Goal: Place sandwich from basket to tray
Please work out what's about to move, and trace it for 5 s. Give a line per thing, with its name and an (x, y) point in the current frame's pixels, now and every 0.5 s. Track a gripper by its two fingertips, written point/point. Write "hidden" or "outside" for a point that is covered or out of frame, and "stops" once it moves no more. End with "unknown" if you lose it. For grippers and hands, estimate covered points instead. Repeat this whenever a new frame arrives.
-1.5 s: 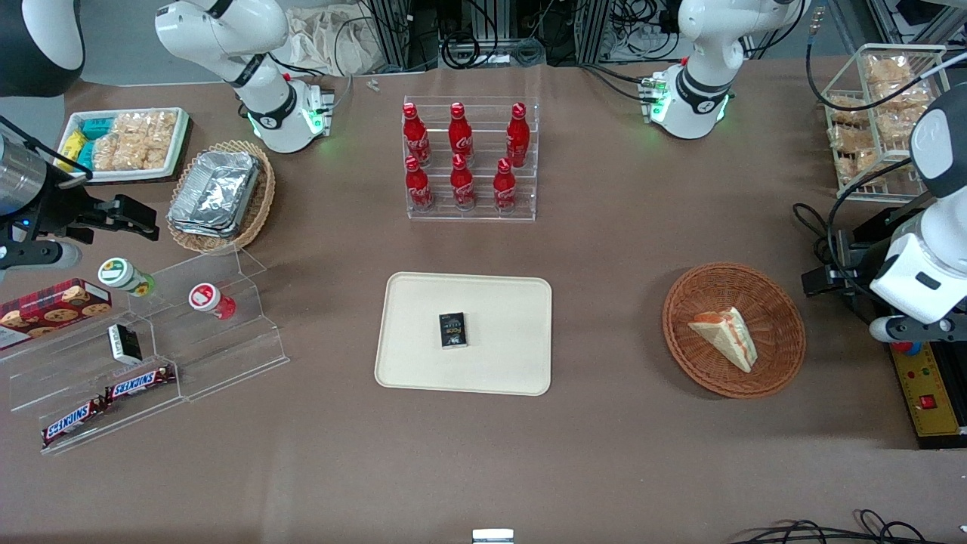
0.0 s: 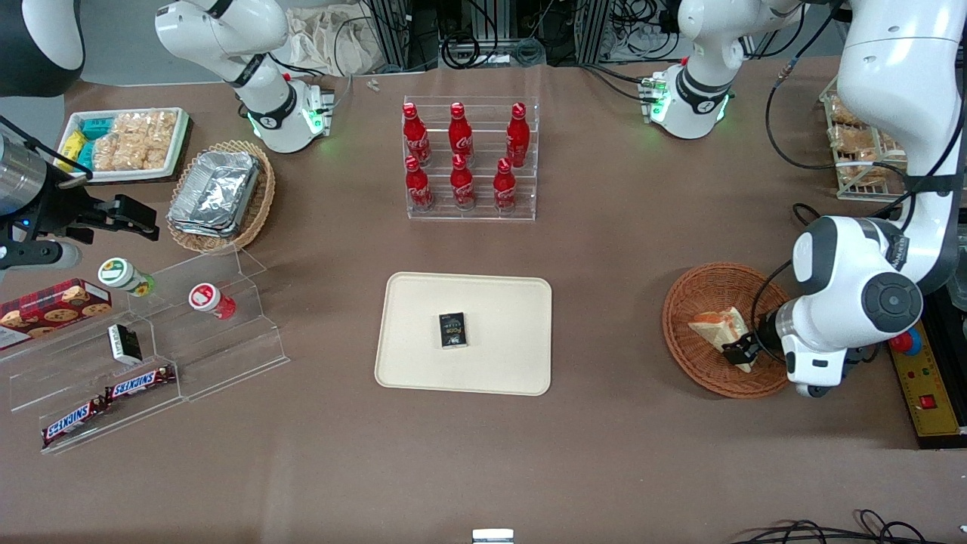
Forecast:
triangular wrapped sandwich: (727, 335) (727, 335) (727, 335) (726, 337) (700, 336) (656, 332) (618, 328) hidden hidden hidden hidden
right gripper: (745, 337)/(734, 360) (739, 334)/(727, 357) (734, 332)/(721, 355) (734, 332)/(720, 351) (708, 329)/(696, 346) (660, 322)/(649, 339) (613, 317)/(603, 334) (576, 328)/(562, 338) (539, 338)/(521, 341) (602, 320)/(585, 325) (704, 290)/(690, 302)

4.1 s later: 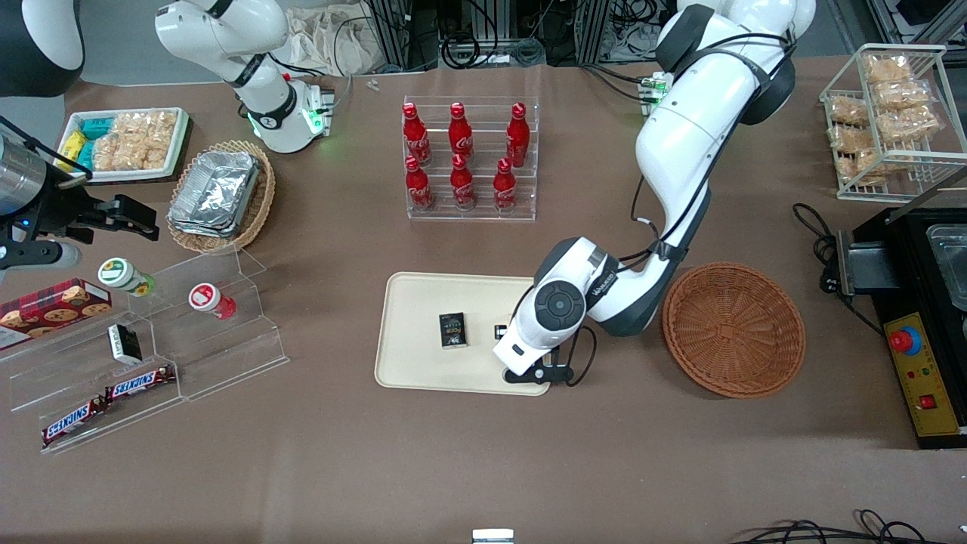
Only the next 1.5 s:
right gripper: (529, 342)/(509, 342) (631, 311)/(615, 318) (733, 281)/(721, 295) (836, 251)/(826, 272)

